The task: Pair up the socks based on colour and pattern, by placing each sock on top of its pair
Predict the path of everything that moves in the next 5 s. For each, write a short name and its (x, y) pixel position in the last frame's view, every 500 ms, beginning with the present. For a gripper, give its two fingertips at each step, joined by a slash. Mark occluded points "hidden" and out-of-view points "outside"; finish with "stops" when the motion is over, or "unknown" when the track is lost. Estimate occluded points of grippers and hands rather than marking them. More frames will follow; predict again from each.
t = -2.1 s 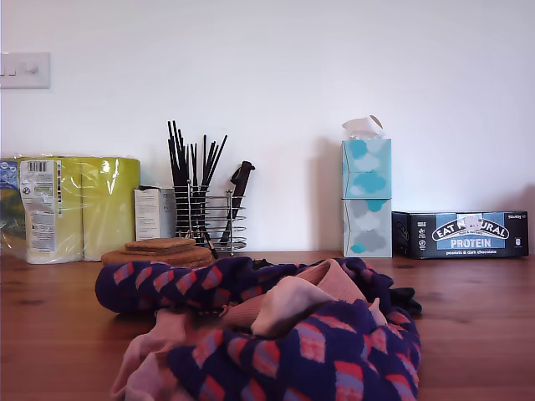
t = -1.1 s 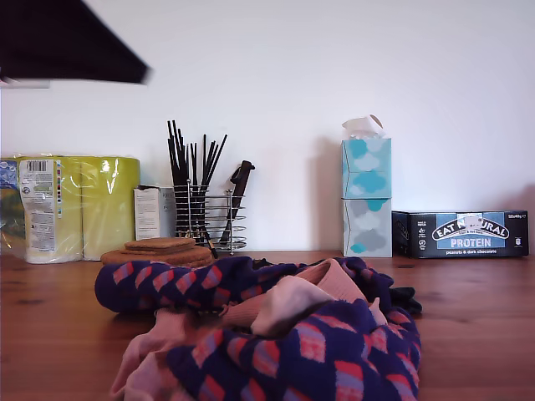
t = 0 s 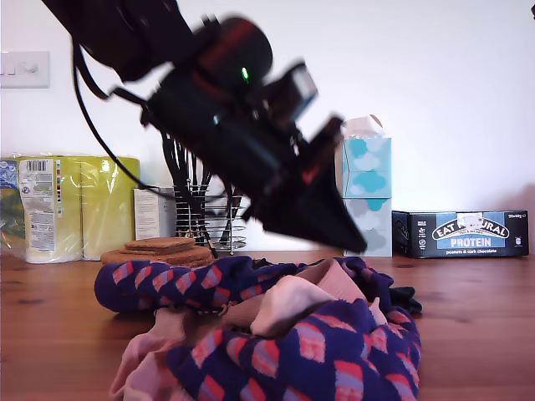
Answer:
navy sock with pink squares: (318, 358) (316, 359) (284, 363) (263, 361) (263, 361) (260, 363) (225, 367) (141, 358) (120, 353) stops
navy sock with pink squares: (230, 284) (226, 291) (163, 292) (99, 290) stops
pale pink sock: (297, 301) (269, 317) (207, 330) (128, 334) (121, 333) (121, 333) (116, 332) (97, 328) stops
pale pink sock: (155, 359) (150, 363) (74, 359) (18, 331) (17, 324) stops
dark sock with gold spots: (261, 275) hidden (244, 276) (222, 278) stops
left gripper: (360, 250)/(364, 245) (276, 331)/(283, 327) (196, 336)/(204, 333) (123, 305)/(131, 303) (214, 211)/(221, 206) (331, 296)/(339, 291) (279, 395)/(289, 392) (177, 384)/(189, 383) (218, 278)/(226, 275) (231, 219)/(239, 215) (229, 181)/(237, 177)
right gripper: outside outside outside outside outside outside outside (502, 127)/(510, 136) (491, 118)/(499, 126) (469, 159)/(476, 166) (443, 211)/(451, 217)

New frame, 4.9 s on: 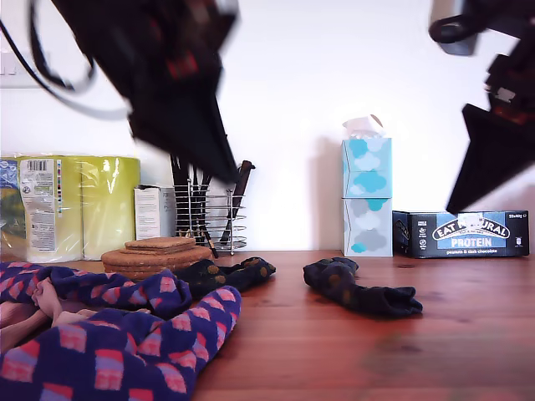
dark sock with gold spots: (358, 290) (358, 290) (358, 290) (358, 290) (358, 292) (381, 313) (404, 333) (420, 348) stops
left gripper: (229, 181)/(237, 177) outside outside outside outside outside outside outside (106, 73)/(113, 68) (133, 130)/(139, 125) (170, 187)/(177, 182)
right gripper: (447, 208)/(454, 213) (410, 234)/(425, 251) (375, 258)/(398, 286) (368, 277)/(388, 299) (374, 294)/(382, 299) (412, 314)/(425, 320) (449, 334)/(468, 341) (440, 281)/(459, 288) (333, 80)/(342, 87) outside outside

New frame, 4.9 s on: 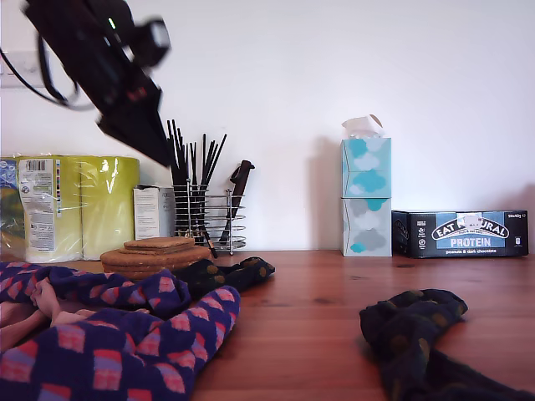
dark sock with gold spots: (222, 278) (222, 278) (222, 278) (222, 278) (223, 258) (223, 225) (210, 174) (189, 110) (187, 159) (246, 119) (315, 67)
left gripper: (166, 166)/(171, 162) (181, 235)/(193, 228) (186, 279)/(201, 274) (186, 281)/(194, 279) (200, 250)/(205, 247) (223, 195)/(229, 192) (222, 133)/(229, 129) (205, 65)/(212, 61) (199, 102)/(207, 98) (253, 58)/(262, 52) (328, 13)/(335, 9)

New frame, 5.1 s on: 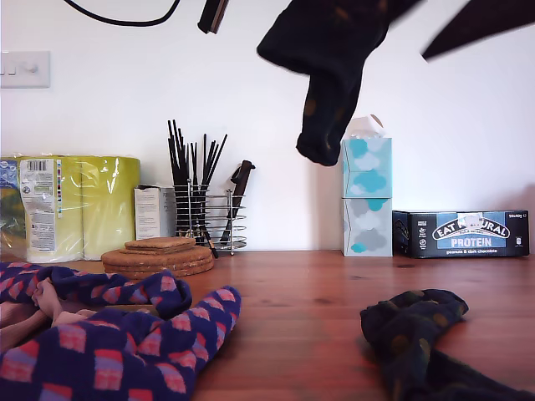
dark sock with gold spots: (329, 57) (343, 42) (365, 55) (395, 94) (447, 84) (419, 156) (421, 199) (415, 205) (391, 227) (425, 205) (383, 211)
left gripper: (343, 4)/(349, 0) outside outside outside (267, 47)/(280, 26) (181, 45)/(189, 38) outside outside outside outside outside
right gripper: (385, 25)/(424, 58) (381, 2)/(402, 39) (368, 0)/(379, 25) (376, 0)/(383, 11) (389, 0)/(393, 4) (393, 45)/(398, 52) (366, 100)/(373, 106) (349, 115)/(355, 122) (340, 153)/(347, 160) (364, 119)/(371, 126) (359, 131)/(365, 138)

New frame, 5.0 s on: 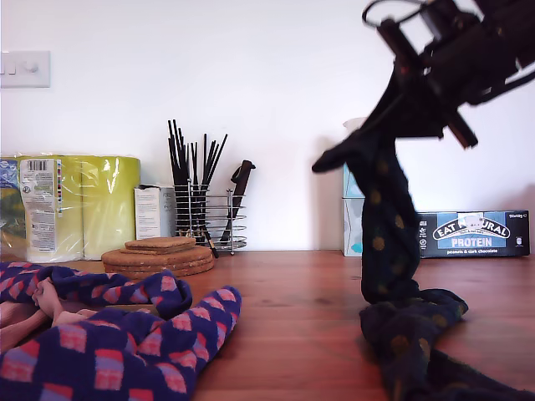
navy sock with pink squares: (119, 353) (119, 353) (119, 353) (119, 353) (119, 353) (119, 353) (119, 353) (119, 353) (119, 353) (119, 353) (163, 344)
pale pink sock: (94, 327) (94, 327) (94, 327) (94, 327) (94, 327) (94, 327) (94, 327) (94, 327) (94, 327) (94, 327) (108, 329)
dark sock with gold spots: (383, 211) (382, 217) (412, 281) (437, 324) (451, 335) stops
left gripper: outside outside outside outside outside outside outside (4, 170)/(17, 165) (8, 219)/(22, 215) (15, 303)/(30, 298) (96, 312)/(111, 307)
right gripper: (359, 131)/(365, 138) (349, 149)/(356, 155) (403, 239)/(412, 246) (446, 291)/(462, 297) (470, 252)/(499, 266) (471, 117)/(517, 158) outside outside outside outside outside

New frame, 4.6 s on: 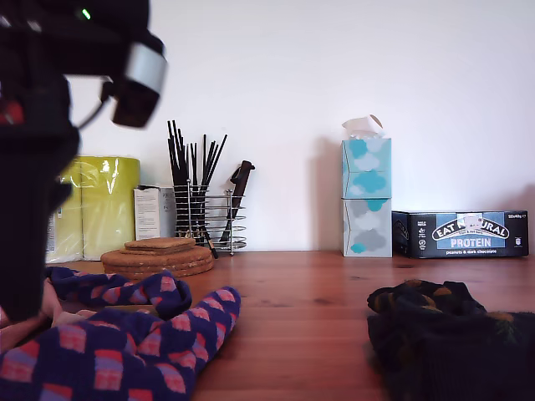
navy sock with pink squares: (119, 353) (174, 342) (230, 332) (274, 332) (301, 348) (301, 349) (301, 349) (301, 350) (301, 352) (269, 333) (216, 301)
pale pink sock: (94, 327) (112, 330) (130, 332) (142, 334) (146, 335) (146, 335) (146, 335) (146, 335) (146, 335) (142, 335) (135, 335)
left gripper: (17, 319)/(32, 315) (116, 310)/(131, 306) (216, 300)/(230, 296) (284, 295)/(305, 280) (304, 296)/(343, 255) (239, 297)/(277, 275) (263, 310)/(300, 286) (284, 320)/(318, 297) (290, 321)/(313, 305) (272, 285)/(287, 275) (237, 223)/(247, 221)

